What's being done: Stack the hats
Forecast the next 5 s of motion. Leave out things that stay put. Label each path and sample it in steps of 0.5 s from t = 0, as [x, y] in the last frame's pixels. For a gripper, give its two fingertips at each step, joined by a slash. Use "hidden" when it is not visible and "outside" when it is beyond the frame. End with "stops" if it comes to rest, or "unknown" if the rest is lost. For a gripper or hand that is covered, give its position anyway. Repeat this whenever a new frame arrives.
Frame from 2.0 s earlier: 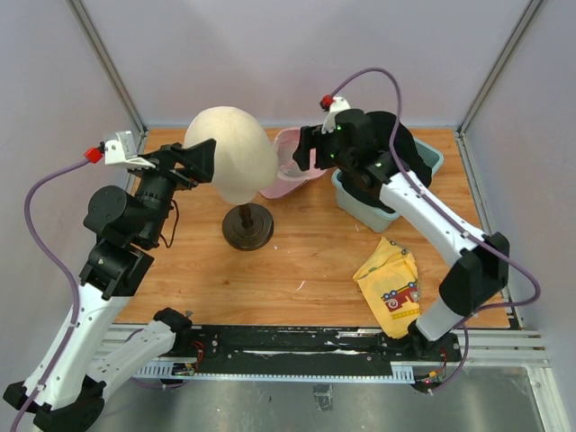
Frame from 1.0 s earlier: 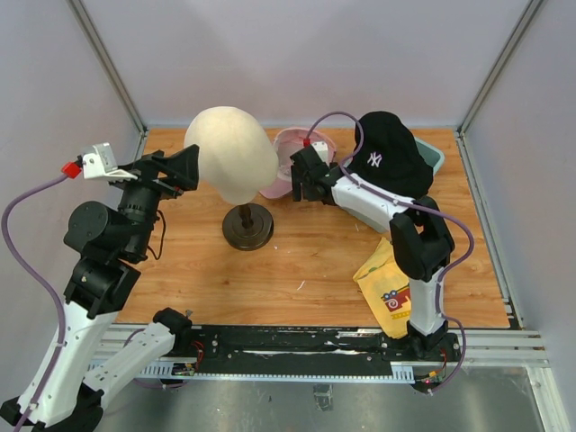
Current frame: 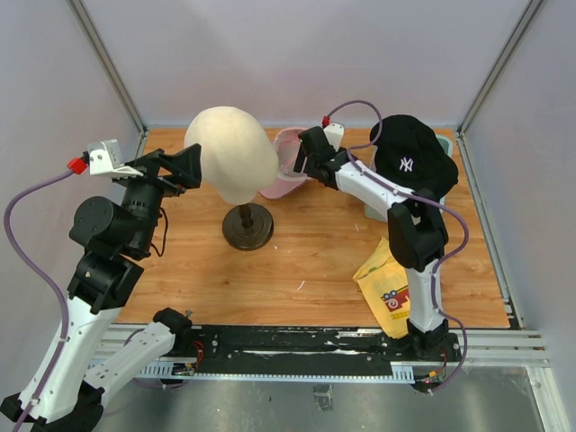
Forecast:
pink baseball cap: [295, 162] [296, 161] [298, 160] [291, 137] [283, 109] [275, 87] [264, 84] [253, 81] [245, 84] [243, 91] [244, 95]
robot's left gripper: [165, 149]/[199, 142] [161, 149]/[196, 142] [162, 149]/[197, 142] [181, 131]/[215, 129] [214, 115]/[246, 115] [237, 100]/[267, 101] [224, 99]/[256, 101] [207, 100]/[245, 100] [175, 97]/[216, 95] [191, 100]/[230, 103] [184, 99]/[220, 102]
robot's right gripper: [303, 166]/[326, 173] [312, 174]/[328, 179] [323, 161]/[323, 161] [322, 117]/[322, 117] [304, 76]/[304, 76] [286, 59]/[286, 59] [270, 53]/[270, 53] [255, 61]/[255, 61] [239, 75]/[239, 75] [228, 88]/[228, 88] [230, 97]/[230, 96]

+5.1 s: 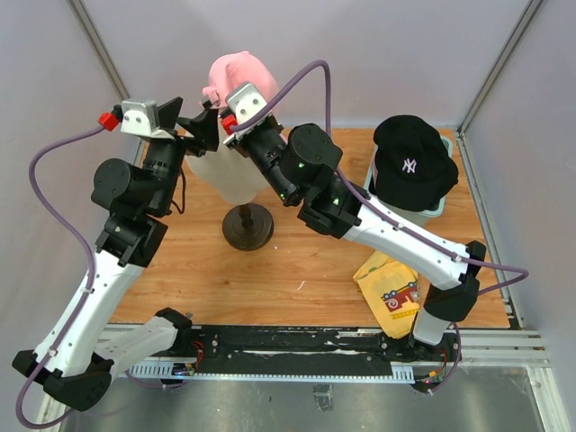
pink baseball cap: [244, 95] [245, 98] [242, 100] [231, 106] [226, 114] [223, 121] [221, 123] [221, 123] [221, 123] [224, 125] [231, 133]
robot's left gripper: [182, 98]/[215, 102] [193, 94]/[211, 97] [193, 100]/[193, 100] [172, 117]/[172, 117] [171, 138]/[171, 138] [163, 156]/[163, 156] [168, 160]/[168, 160] [170, 160]/[170, 160] [171, 160]/[171, 160] [174, 161]/[174, 161] [175, 165]/[175, 165]
robot's right gripper: [227, 101]/[228, 100] [228, 107]/[228, 107] [226, 110]/[226, 110] [220, 119]/[220, 119] [217, 136]/[217, 136] [234, 141]/[246, 128] [299, 110]/[328, 102] [303, 108]/[316, 120] [288, 110]/[290, 122] [285, 116]/[285, 117] [290, 123]/[290, 123]

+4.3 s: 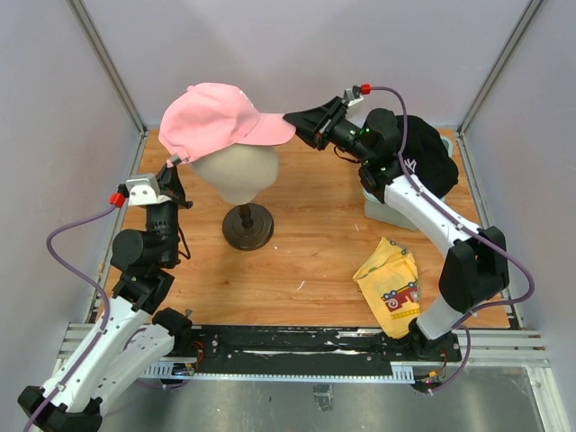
pink baseball cap: [221, 122] [228, 130] [235, 137] [242, 144] [246, 147] [242, 144] [235, 138] stops
robot's left gripper: [174, 161]/[174, 161] [174, 161]/[174, 161] [180, 169]/[180, 169] [194, 170]/[195, 170] [197, 168]/[199, 168] [194, 181]/[207, 177] [186, 191]/[204, 183] [185, 197]/[203, 190] [183, 195]/[201, 188] [187, 190]/[204, 185] [192, 192]/[209, 188]
robot's right gripper: [285, 116]/[285, 121] [285, 116]/[285, 117] [293, 132]/[293, 132] [301, 141]/[301, 142] [305, 153]/[305, 154] [300, 149]/[300, 149] [292, 139]/[293, 140] [292, 147]/[300, 156] [316, 137]/[330, 142] [400, 156]/[420, 168] [408, 199]/[423, 215]

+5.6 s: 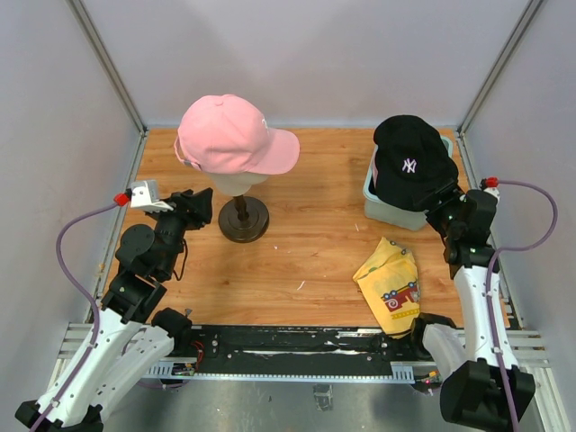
black cap with white NY logo: [414, 162] [414, 162] [412, 162] [407, 155] [401, 147] [398, 134] [388, 100] [351, 56] [291, 41] [257, 47] [242, 60]
robot's left gripper: [192, 190]/[210, 187] [194, 190]/[212, 188] [196, 190]/[213, 188] [195, 190]/[212, 188] [192, 190]/[210, 188] [191, 188]/[209, 186] [190, 183]/[207, 182] [183, 167]/[204, 168] [183, 123]/[204, 126] [173, 80]/[187, 82] [196, 68]/[219, 80]
robot's right gripper: [416, 193]/[431, 210] [419, 190]/[432, 206] [416, 189]/[423, 201] [417, 189]/[418, 192] [417, 183]/[417, 185] [424, 150]/[424, 150] [423, 119]/[423, 119] [391, 67]/[391, 68] [352, 52]/[352, 52] [336, 65]/[336, 65] [353, 71]/[352, 71]

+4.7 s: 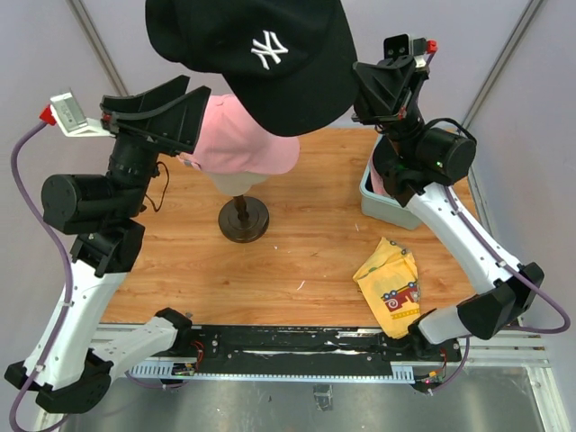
black cap with white NY logo: [255, 50] [235, 66] [233, 72] [234, 78] [234, 84] [241, 85] [236, 99] [232, 113] [229, 125] stops
robot's left gripper: [189, 76]/[207, 84] [197, 53]/[223, 66] [168, 54]/[193, 71] [165, 43]/[194, 59] [160, 42]/[176, 48] [153, 47]/[157, 49] [168, 68]/[173, 70] [180, 95]/[185, 96] [174, 108]/[179, 108] [180, 108]/[184, 109] [174, 113]/[178, 113]
robot's right gripper: [351, 65]/[350, 65] [338, 80]/[337, 80] [329, 85]/[328, 85] [329, 98]/[328, 98] [333, 118]/[332, 118] [341, 102]/[340, 102] [316, 65]/[314, 66] [305, 73]/[302, 75] [302, 79]/[296, 84] [322, 97]/[313, 107] [307, 152]/[305, 163]

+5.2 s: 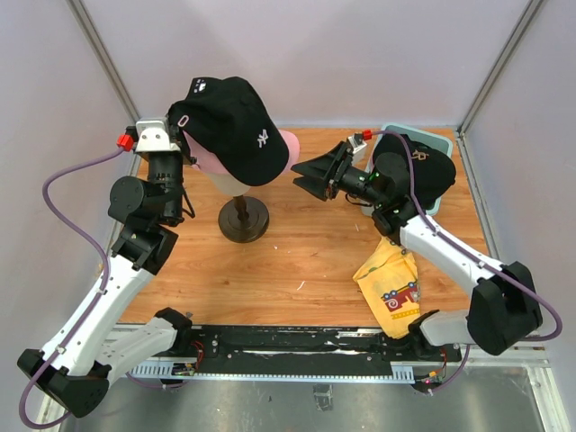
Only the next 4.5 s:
black cap with white NY logo: [231, 128] [231, 128] [230, 129] [229, 123] [235, 108] [234, 87] [233, 79] [231, 79] [209, 65] [200, 63]
robot's left gripper: [172, 114]/[177, 114] [173, 116]/[177, 116] [173, 116]/[177, 116] [173, 116]/[177, 116] [169, 115]/[173, 115] [164, 110]/[168, 110] [156, 111]/[168, 109] [145, 126]/[172, 117] [136, 128]/[164, 118] [123, 128]/[145, 118]
robot's right gripper: [292, 167]/[293, 179] [286, 164]/[288, 175] [279, 158]/[281, 168] [277, 154]/[277, 158] [294, 130]/[294, 130] [302, 85]/[302, 86] [301, 71]/[300, 72] [296, 73]/[295, 74] [274, 49]/[273, 49] [262, 48]/[262, 49]

